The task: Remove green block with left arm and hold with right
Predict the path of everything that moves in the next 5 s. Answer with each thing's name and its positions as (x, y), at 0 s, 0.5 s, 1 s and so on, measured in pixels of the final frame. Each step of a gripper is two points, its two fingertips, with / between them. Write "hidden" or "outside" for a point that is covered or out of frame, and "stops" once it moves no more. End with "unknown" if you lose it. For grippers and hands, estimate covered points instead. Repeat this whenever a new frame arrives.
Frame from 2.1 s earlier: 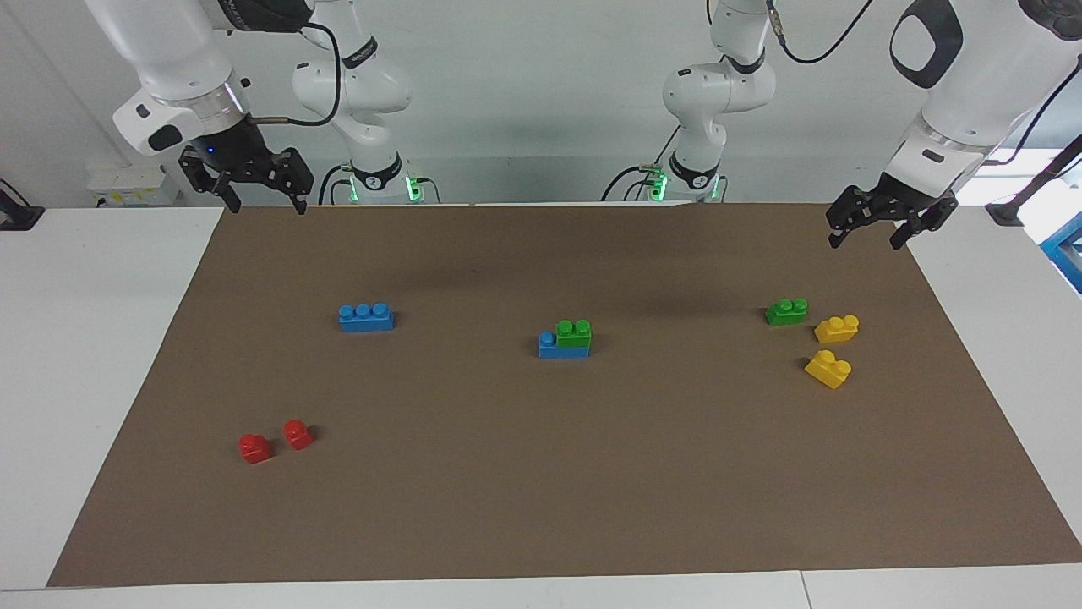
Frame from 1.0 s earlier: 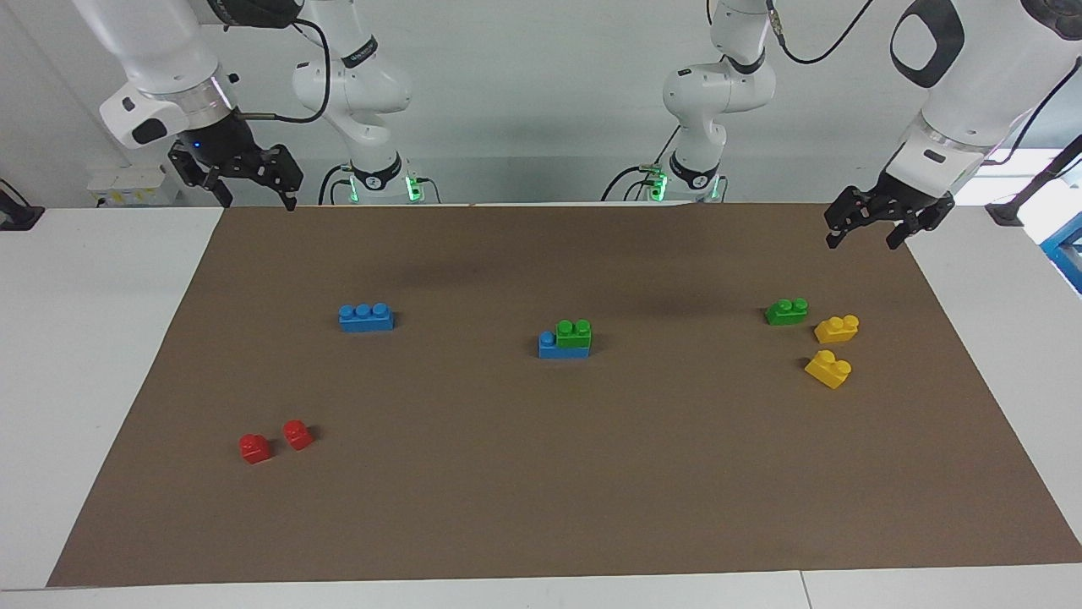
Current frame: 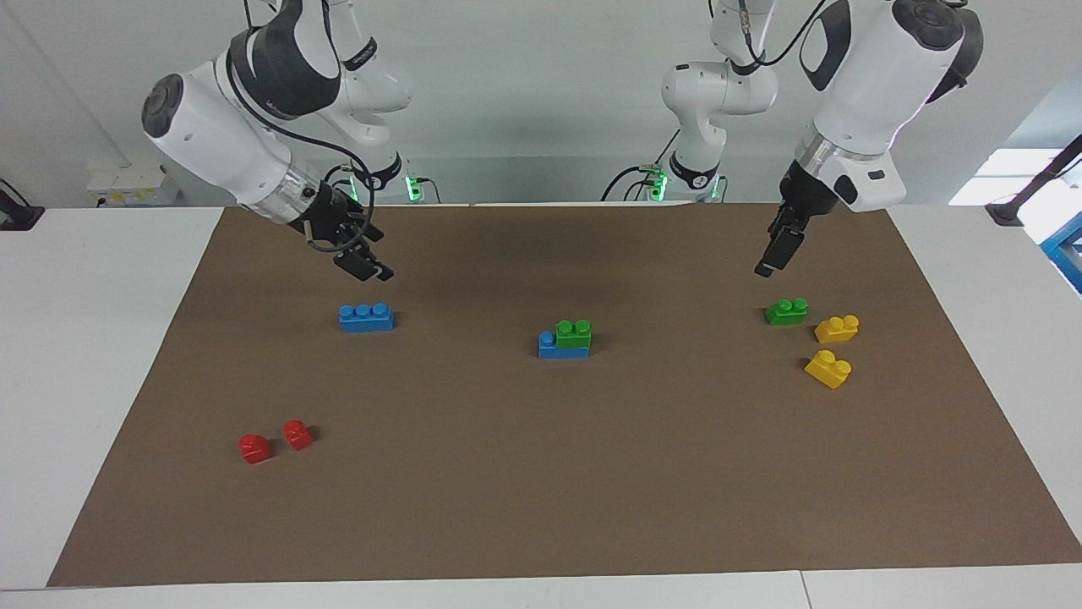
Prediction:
robot's left gripper: (767, 272)/(778, 235) (715, 272)/(719, 232) (666, 273)/(665, 234) (620, 300)/(613, 260) (600, 325)/(590, 287) (599, 339)/(588, 301) (593, 351)/(581, 314) stops
robot's right gripper: (378, 239)/(386, 274) (435, 268)/(440, 307) (461, 290)/(464, 328) (484, 301)/(487, 339) (497, 311)/(502, 347) (518, 321)/(523, 355) (532, 325)/(538, 358) (538, 330)/(543, 364) (547, 333)/(552, 362) (547, 336)/(552, 362) (550, 345)/(553, 358)

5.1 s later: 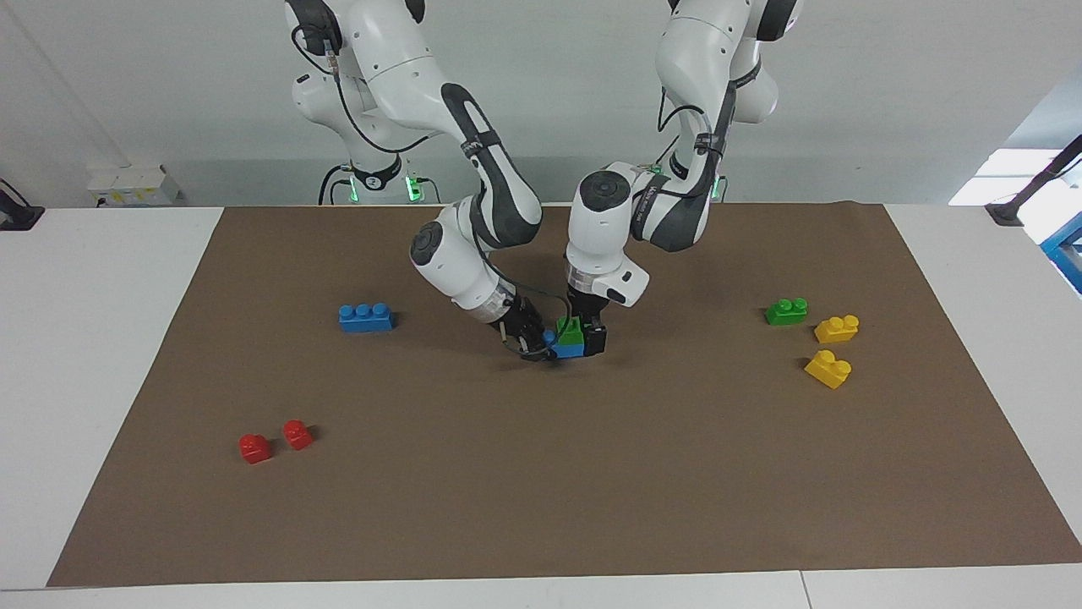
green block: (573, 332) (573, 332) (573, 335) (582, 331) (638, 312) (699, 326) (733, 338) (755, 350) (758, 356) stops
long blue block: (565, 345) (565, 347) (566, 348) (567, 348) (539, 353) (450, 365) (399, 368) (363, 372) (362, 376) stops
robot's left gripper: (589, 355)/(576, 318) (587, 353)/(577, 323) (583, 347)/(579, 333) (595, 335)/(590, 321) (650, 327)/(646, 312) (716, 342)/(714, 327) (760, 352)/(760, 338) (762, 367)/(764, 354) (767, 373)/(770, 360) (770, 372)/(774, 359) (768, 380)/(778, 346)
robot's right gripper: (551, 345)/(553, 358) (551, 346)/(553, 359) (551, 349)/(553, 362) (552, 351)/(553, 364) (550, 352)/(553, 365) (416, 370)/(418, 386) (367, 373)/(368, 388) (352, 375)/(351, 390) (352, 377)/(350, 393) stops

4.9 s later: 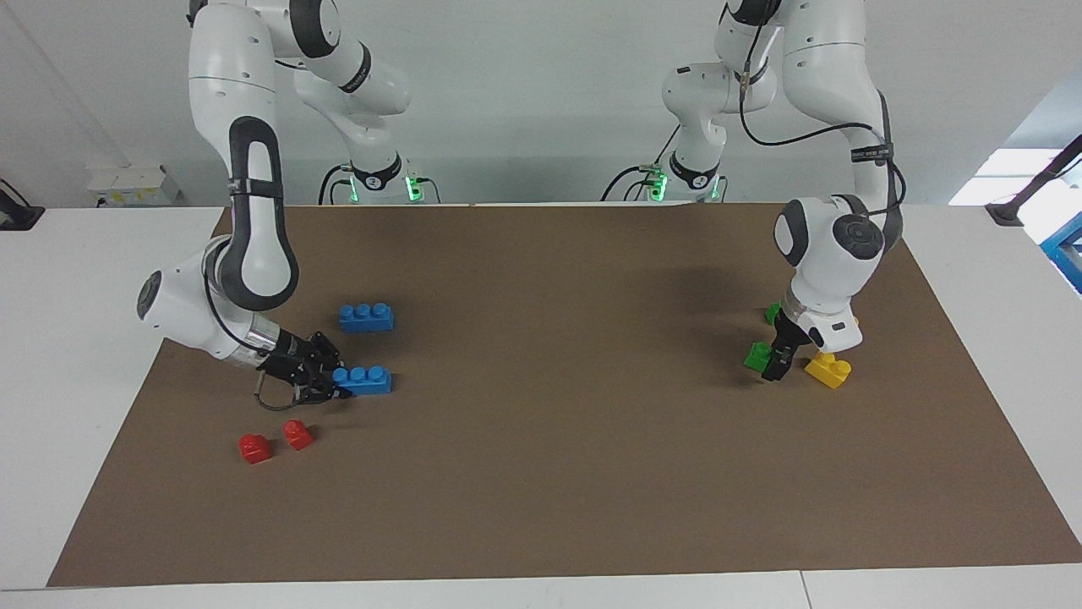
robot's left gripper: (768, 379)/(778, 347) (776, 375)/(786, 340) (807, 344)/(831, 313) (822, 300)/(867, 283) (825, 246)/(880, 238) (821, 235)/(876, 227) stops
robot's right gripper: (353, 378)/(350, 396) (344, 346)/(338, 387) (311, 305)/(304, 346) (318, 236)/(325, 273) (295, 190)/(330, 210) (247, 192)/(307, 194) (243, 215)/(304, 214) (244, 226)/(305, 225) stops

